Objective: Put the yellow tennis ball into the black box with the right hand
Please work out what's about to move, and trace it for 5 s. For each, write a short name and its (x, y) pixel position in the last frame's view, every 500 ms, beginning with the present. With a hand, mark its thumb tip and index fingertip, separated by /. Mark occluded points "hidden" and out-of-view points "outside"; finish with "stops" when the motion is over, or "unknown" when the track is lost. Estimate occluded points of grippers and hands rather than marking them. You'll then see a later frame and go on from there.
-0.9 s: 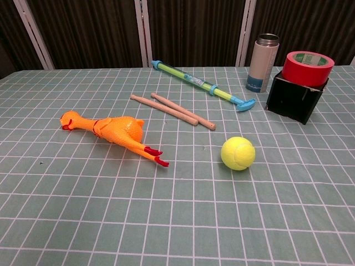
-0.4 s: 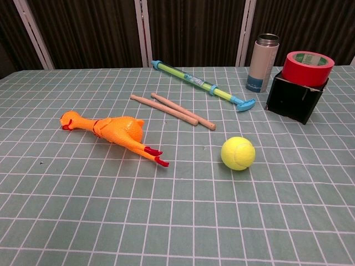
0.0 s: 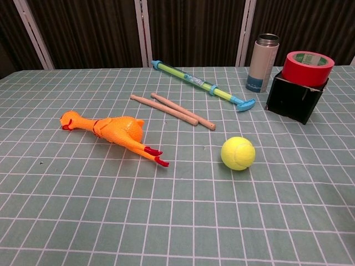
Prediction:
yellow tennis ball: (238, 154) (238, 154) (238, 154) (238, 154) (238, 154) (243, 142) (246, 137) (261, 127) (277, 120) (287, 117) (291, 110)
black five-fingered robot hand: outside (308, 175)/(268, 171) (276, 177)/(241, 160) (246, 179)/(219, 155) (238, 175)/(216, 150) (240, 160)/(224, 136) (243, 147)/(228, 125) (255, 135)/(240, 116) (271, 121)/(257, 104) (284, 122)/(267, 105) (301, 125)/(279, 108)

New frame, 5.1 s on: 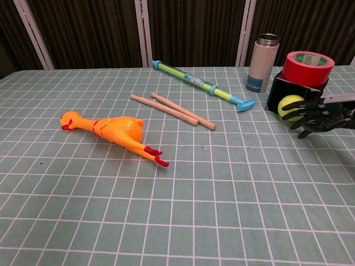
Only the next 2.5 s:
yellow tennis ball: (292, 108) (290, 104) (288, 101) stops
black five-fingered robot hand: (305, 125)/(282, 109) (305, 110)/(284, 93) (298, 106)/(277, 90) (295, 106)/(273, 87) (309, 123)/(278, 98) (341, 147)/(304, 104)

